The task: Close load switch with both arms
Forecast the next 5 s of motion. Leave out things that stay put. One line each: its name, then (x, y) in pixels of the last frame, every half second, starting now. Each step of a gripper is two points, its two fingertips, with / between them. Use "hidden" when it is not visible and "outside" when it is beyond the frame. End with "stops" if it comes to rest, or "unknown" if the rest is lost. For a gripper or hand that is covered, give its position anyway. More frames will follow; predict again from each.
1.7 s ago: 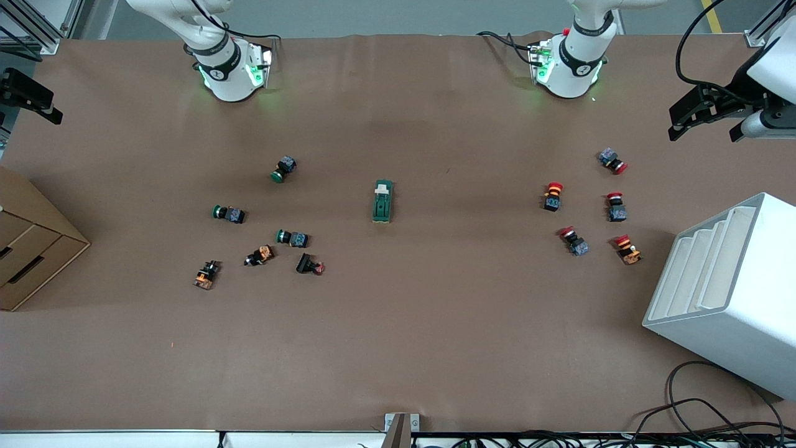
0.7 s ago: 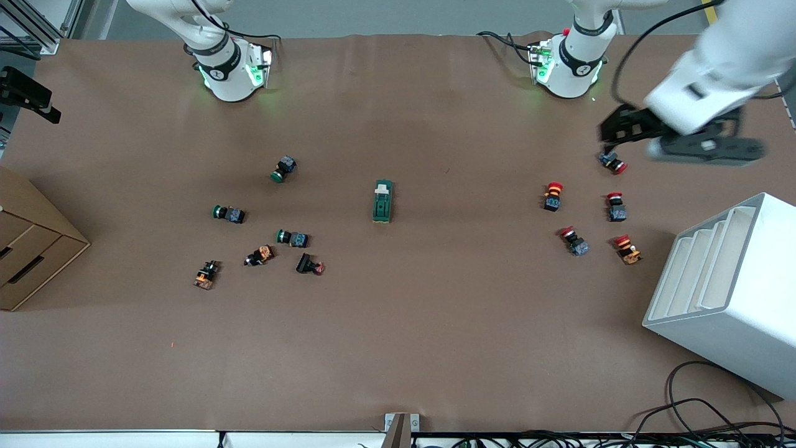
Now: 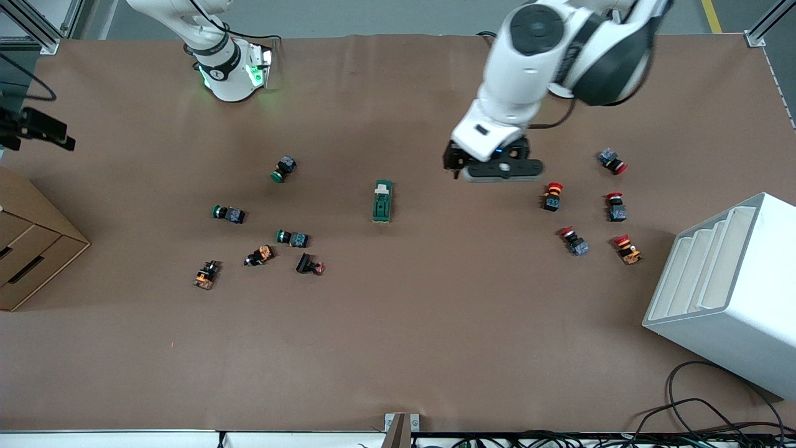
robot's left gripper: (456, 176)/(499, 175) (407, 180)/(445, 175) (381, 185)/(414, 179) (367, 177)/(399, 174) (372, 186)/(402, 188) stops
robot's right gripper: (20, 146)/(72, 146) (37, 176)/(85, 178) (29, 186)/(79, 191) (84, 195)/(122, 215) (186, 193)/(210, 227) (287, 202)/(296, 239) (356, 195)/(358, 229) (378, 188)/(379, 217) (382, 177)/(385, 206) (382, 184)/(383, 212) (382, 189)/(383, 216)

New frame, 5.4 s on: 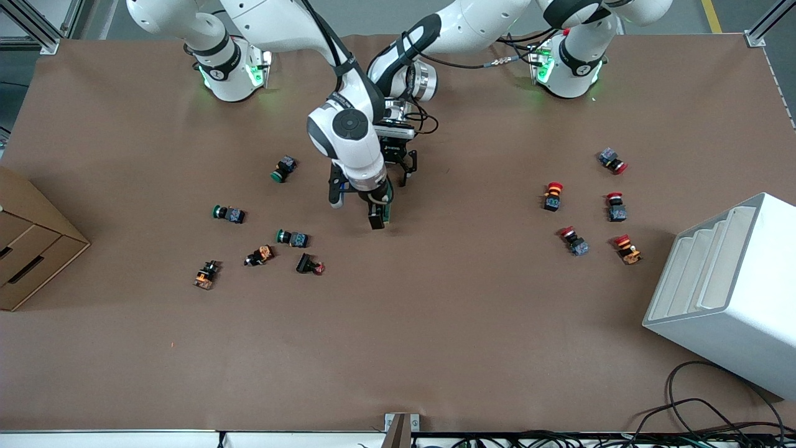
robot's left gripper: (374, 182)/(403, 186) (374, 182)/(403, 186) (374, 182)/(403, 186) (374, 182)/(403, 186) (374, 182)/(403, 186) (375, 184)/(405, 188) (375, 179)/(406, 180) (370, 177)/(405, 174) (414, 208)/(455, 198) (506, 227)/(552, 215) (569, 204)/(622, 199)
robot's right gripper: (380, 198)/(381, 226) (377, 211)/(376, 240) (378, 216)/(377, 245) (379, 219)/(378, 247) (378, 226)/(377, 255) (347, 235)/(352, 269) (235, 238)/(263, 264) (119, 239)/(160, 246) (46, 214)/(97, 217) (22, 210)/(73, 214) (32, 194)/(82, 198)

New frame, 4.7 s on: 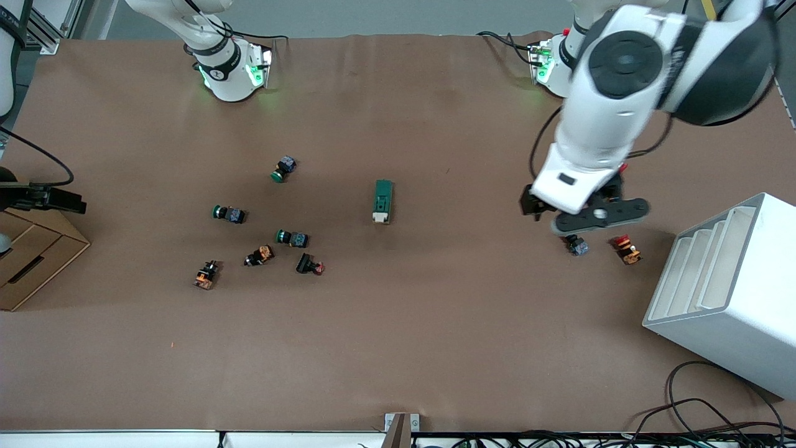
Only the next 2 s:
robot's left gripper: (539, 217)/(588, 207) (603, 185)/(659, 181) (666, 151)/(725, 153) (675, 136)/(731, 139) (658, 124)/(714, 128)
robot's right gripper: (31, 205)/(82, 208) (31, 189)/(80, 194) (35, 170)/(85, 173) (28, 153)/(78, 154) (28, 132)/(81, 131)

